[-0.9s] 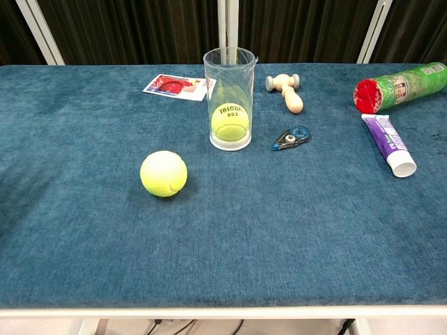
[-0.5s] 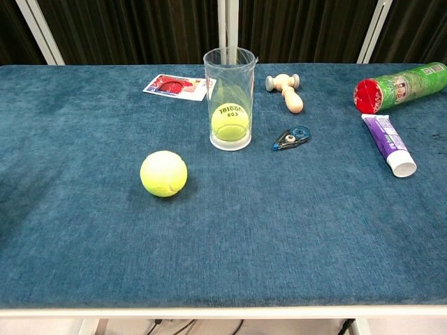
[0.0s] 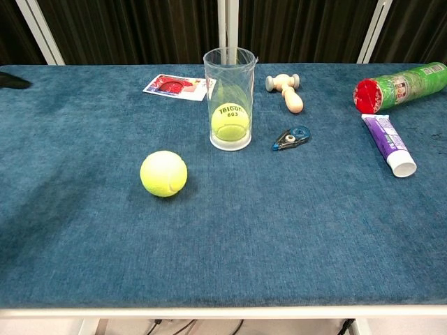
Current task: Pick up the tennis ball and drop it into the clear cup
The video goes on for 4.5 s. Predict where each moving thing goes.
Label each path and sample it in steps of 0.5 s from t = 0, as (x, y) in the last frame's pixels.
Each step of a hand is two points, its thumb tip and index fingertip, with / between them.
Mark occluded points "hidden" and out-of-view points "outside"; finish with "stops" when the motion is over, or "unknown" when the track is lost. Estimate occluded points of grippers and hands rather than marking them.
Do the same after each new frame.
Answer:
yellow tennis ball: (163, 174) (163, 174) (163, 174) (164, 170) (159, 80) (200, 22) (227, 20) (228, 62) (228, 89) (230, 88)
white robot hand with black fingers: (0, 188)/(31, 84) (112, 189)/(156, 105) (146, 195)/(180, 139) (163, 193)/(185, 154) (162, 107)/(176, 58) (203, 48)/(213, 4) (230, 44)/(239, 1) (218, 45)/(229, 0) (187, 40)/(197, 0) outside

